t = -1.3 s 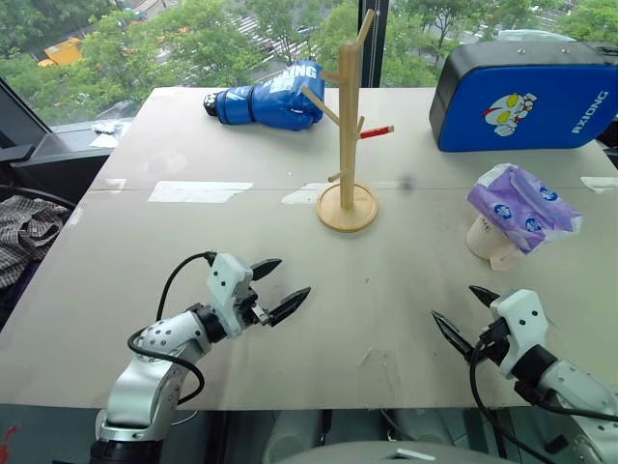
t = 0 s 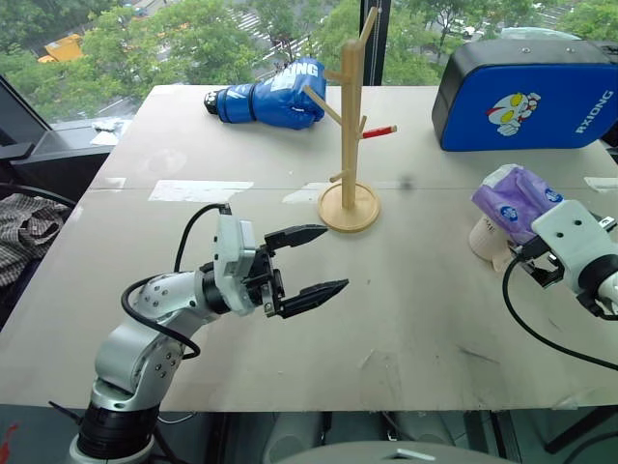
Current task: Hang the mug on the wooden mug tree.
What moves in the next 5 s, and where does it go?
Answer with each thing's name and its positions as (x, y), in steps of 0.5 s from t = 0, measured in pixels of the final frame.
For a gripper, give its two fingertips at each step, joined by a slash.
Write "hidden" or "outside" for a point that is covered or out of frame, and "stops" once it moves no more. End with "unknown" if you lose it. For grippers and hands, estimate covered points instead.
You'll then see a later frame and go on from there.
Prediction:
purple tissue pack: (523, 208) (535, 176) (573, 220) (592, 264) (592, 267) (592, 268) (592, 268) (592, 268) hidden (592, 268) (592, 268)
pale pink mug: (503, 227) (506, 228) (506, 227) (504, 226) (506, 226) (510, 226) (511, 223) (496, 199) (483, 176) (477, 198) (471, 226)
left gripper: (327, 228)/(349, 281) (336, 233)/(359, 288) (340, 234)/(363, 288) (337, 236)/(357, 289) (334, 238)/(352, 292) (334, 239)/(353, 295) (337, 233)/(361, 289) (322, 220)/(350, 268) (304, 221)/(332, 265) (301, 225)/(326, 270) (306, 226)/(329, 272)
right gripper: (539, 205)/(510, 234) (542, 188)/(534, 199) (575, 223)/(568, 231) (584, 250)/(558, 263) (546, 248)/(513, 253) (535, 243)/(515, 245) (544, 230)/(536, 232) (541, 193)/(533, 196) (531, 166)/(523, 169) (524, 195)/(516, 199) (516, 229)/(504, 233)

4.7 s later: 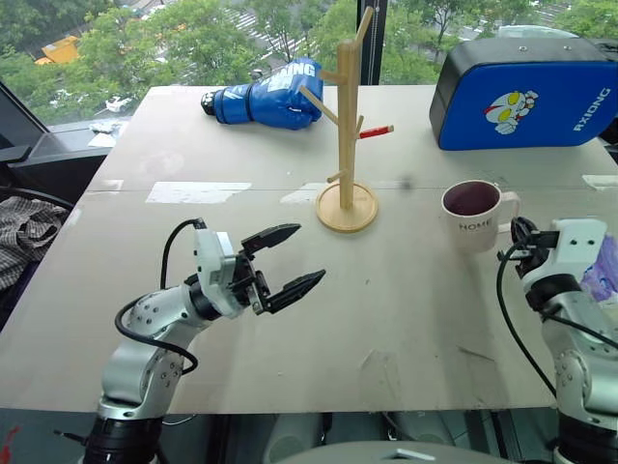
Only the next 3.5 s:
pale pink mug: (475, 216) (470, 226) (468, 228) (465, 214) (418, 161) (384, 156) (382, 168) (379, 175)
wooden mug tree: (348, 141) (348, 141) (348, 141) (348, 141) (347, 140) (347, 137) (355, 137) (360, 136)
left gripper: (301, 225)/(325, 271) (309, 226)/(332, 273) (317, 228)/(339, 277) (311, 224)/(336, 272) (270, 226)/(299, 263) (245, 236)/(276, 274) (256, 232)/(288, 269) (267, 229)/(297, 266)
right gripper: (520, 218)/(513, 221) (516, 231)/(500, 235) (516, 236)/(488, 241) (498, 211)/(491, 218) (446, 127)/(443, 135) (407, 116)/(404, 126) (441, 124)/(429, 148) (472, 160)/(456, 188)

